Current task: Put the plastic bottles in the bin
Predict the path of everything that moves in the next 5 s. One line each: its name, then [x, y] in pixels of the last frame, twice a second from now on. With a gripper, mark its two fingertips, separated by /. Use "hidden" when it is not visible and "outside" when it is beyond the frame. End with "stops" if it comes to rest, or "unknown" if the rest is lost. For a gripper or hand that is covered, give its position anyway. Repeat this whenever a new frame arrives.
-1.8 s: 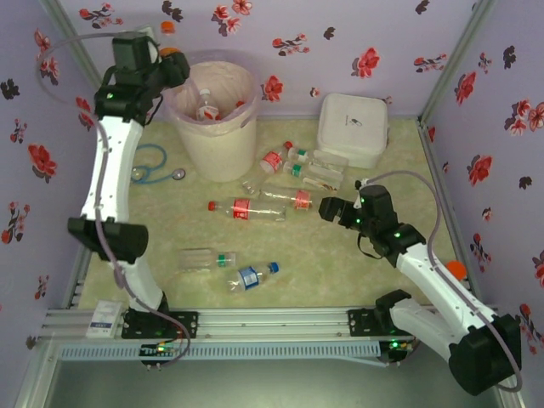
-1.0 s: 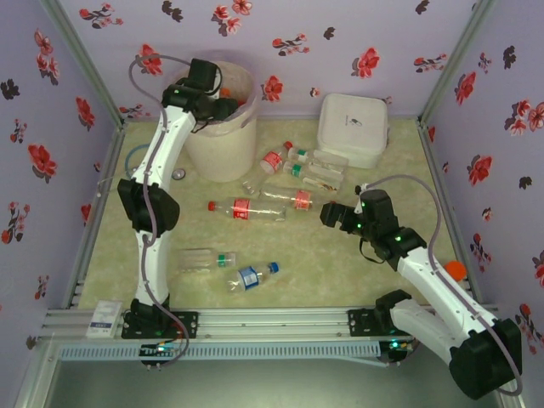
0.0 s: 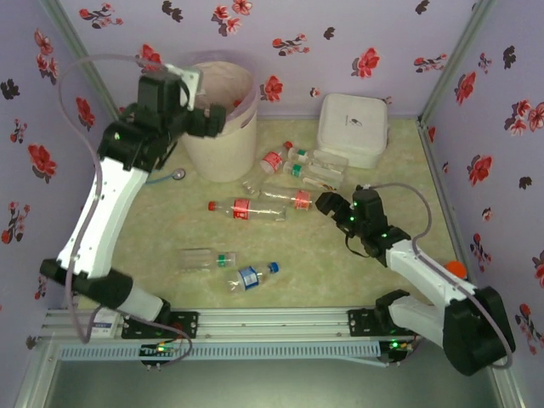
red-capped bottle with red-orange label: [290, 197] [290, 197] [290, 197] [288, 196] [309, 192] [298, 208] [292, 201] [286, 195] [265, 152] [219, 56] [220, 76]
robot's left gripper: [180, 103]/[218, 110] [227, 187]/[254, 206] [233, 191]/[258, 213] [234, 191]/[259, 213] [244, 177]/[269, 199] [274, 180]/[295, 204] [289, 189]/[305, 211] [295, 196]/[303, 207] [280, 148]/[292, 158] [209, 45]/[227, 47] [208, 65]/[224, 67]
robot's right gripper: [321, 200]/[338, 215] [318, 197]/[328, 219] [309, 190]/[319, 214] [312, 193]/[317, 206] [334, 185]/[342, 194] [313, 193]/[323, 192] [306, 193]/[314, 190] [304, 193]/[318, 188] [319, 201]/[344, 194] [319, 202]/[345, 198] [323, 204]/[351, 200]

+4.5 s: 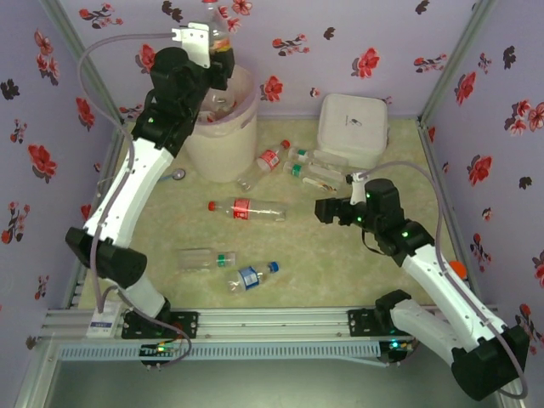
red-capped bottle with red-orange label: [219, 56] [220, 76] [221, 98] [221, 104] [221, 106] stops
robot's left gripper: [208, 44]/[226, 47] [208, 66]/[224, 68] [204, 85]/[229, 88] [197, 82]/[228, 87] [164, 108]/[203, 113] [183, 209]/[211, 201] [191, 209]/[214, 194] [191, 212]/[212, 196] [213, 202]/[227, 189] [231, 197]/[244, 185] [233, 192]/[240, 185]
robot's right gripper: [319, 202]/[345, 198] [323, 204]/[351, 200] [324, 205]/[352, 202] [323, 206]/[350, 203] [305, 216]/[329, 201] [282, 223]/[292, 195] [275, 228]/[280, 203] [274, 222]/[277, 208] [278, 225]/[285, 212] [270, 228]/[278, 215] [265, 233]/[272, 219]

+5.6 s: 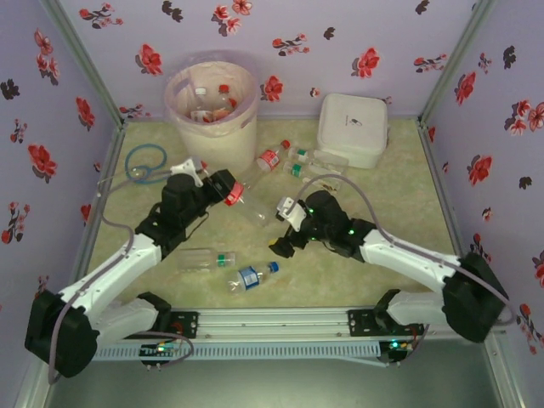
red-label cola bottle: [239, 198] [212, 129] [198, 70] [202, 85] [207, 101] stops
blue-label bottle: [251, 277] [251, 277] [251, 277] [251, 277] [251, 277] [251, 277] [251, 277] [251, 277] [251, 277] [250, 277] [255, 256]
robot's left gripper: [223, 179]/[231, 173] [189, 101]/[202, 98] [169, 33]/[186, 31] [197, 67]/[211, 69] [200, 76]/[215, 78] [194, 85]/[224, 90] [174, 71]/[213, 80] [182, 164]/[214, 165] [177, 183]/[206, 178] [181, 185]/[208, 178] [183, 184]/[209, 176]
robot's right gripper: [271, 240]/[285, 213] [288, 227]/[310, 202] [293, 227]/[316, 203] [297, 229]/[320, 205] [299, 230]/[322, 207] [299, 231]/[322, 208] [297, 234]/[319, 211] [279, 267]/[281, 233] [268, 285]/[263, 254] [260, 282]/[257, 258] [263, 277]/[263, 261]

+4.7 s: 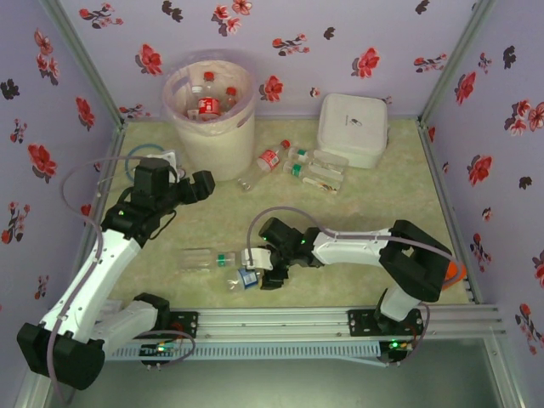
blue-label bottle: [249, 277] [259, 242] [269, 207] [261, 168] [226, 121] [191, 75] [203, 88] [218, 103] [224, 104] stops
robot's left gripper: [182, 184]/[208, 177] [189, 187]/[213, 177] [243, 186]/[264, 183] [264, 180]/[278, 177] [262, 161]/[275, 158] [178, 72]/[193, 66] [191, 73]/[206, 68] [212, 96]/[235, 95] [207, 77]/[238, 79] [172, 107]/[208, 108] [158, 191]/[187, 179]
robot's right gripper: [261, 283]/[259, 263] [273, 260]/[276, 243] [283, 207]/[293, 200] [278, 202]/[286, 197] [275, 206]/[293, 193] [288, 211]/[307, 197] [295, 218]/[315, 203] [296, 220]/[316, 205] [296, 220]/[316, 206] [281, 238]/[295, 215] [235, 266]/[237, 238]

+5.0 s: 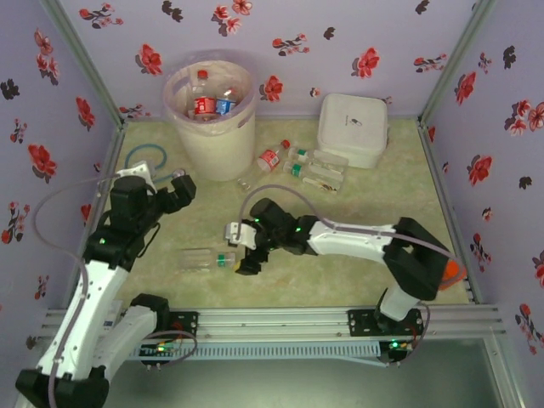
clear bottle with green neck band: [205, 260] [205, 260] [209, 254] [251, 209] [264, 188] [263, 182] [245, 152] [185, 74] [192, 85] [200, 101] [204, 104]
robot's left gripper: [159, 191]/[187, 179] [155, 206]/[180, 190] [159, 202]/[182, 184] [186, 191]/[201, 175] [244, 191]/[262, 183] [257, 180]/[268, 174] [247, 158]/[258, 154] [154, 56]/[169, 49] [181, 86]/[197, 84] [190, 105]/[213, 107] [180, 83]/[213, 87]
robot's right gripper: [236, 266]/[237, 237] [225, 275]/[225, 252] [229, 266]/[231, 254] [261, 231]/[268, 221] [277, 209]/[286, 201] [271, 208]/[280, 201] [271, 209]/[297, 189] [289, 216]/[316, 198] [296, 217]/[323, 199] [299, 219]/[327, 201] [306, 211]/[336, 198]

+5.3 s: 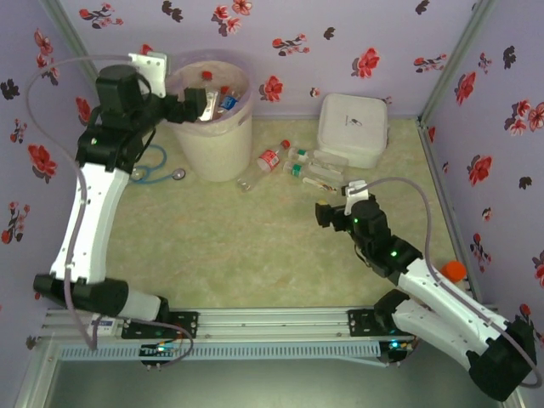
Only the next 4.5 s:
green-banded bottle with picture label: [314, 176] [314, 176] [314, 176] [314, 176] [317, 174] [319, 173] [308, 191] [291, 203] [266, 175] [235, 125]
robot's left gripper: [164, 84]/[201, 89] [189, 149]/[221, 155] [218, 205]/[246, 207] [218, 206]/[245, 204] [219, 203]/[245, 201] [226, 194]/[250, 190] [248, 179]/[269, 174] [263, 177]/[282, 171] [271, 176]/[278, 174] [231, 108]/[241, 107]
robot's right gripper: [323, 201]/[354, 195] [342, 180]/[374, 179] [333, 195]/[355, 176] [331, 198]/[344, 176] [330, 194]/[338, 181] [335, 194]/[345, 183] [320, 221]/[332, 214] [301, 232]/[312, 224] [296, 231]/[306, 223] [294, 221]/[316, 205]

